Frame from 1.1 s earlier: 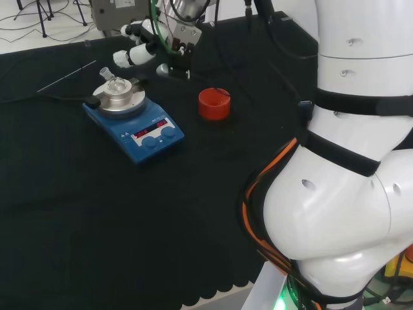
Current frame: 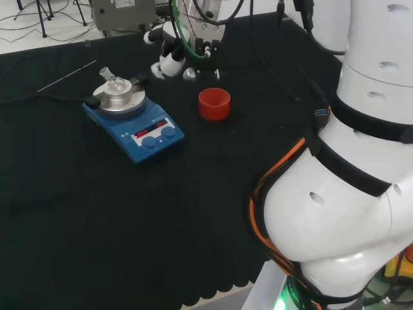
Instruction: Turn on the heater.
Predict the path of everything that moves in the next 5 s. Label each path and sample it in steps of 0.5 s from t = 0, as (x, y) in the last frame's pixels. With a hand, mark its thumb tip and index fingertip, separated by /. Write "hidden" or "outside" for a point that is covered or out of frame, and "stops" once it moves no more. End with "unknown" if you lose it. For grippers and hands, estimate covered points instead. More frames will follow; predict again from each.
white and black robot hand: (157, 72)/(148, 40) (173, 79)/(156, 51) (176, 81)/(156, 55) (180, 92)/(159, 69) (179, 114)/(155, 97) (183, 123)/(157, 111) (182, 127)/(155, 118) (179, 131)/(151, 124) (176, 136)/(149, 130) (174, 140)/(147, 134) (171, 142)/(145, 137)

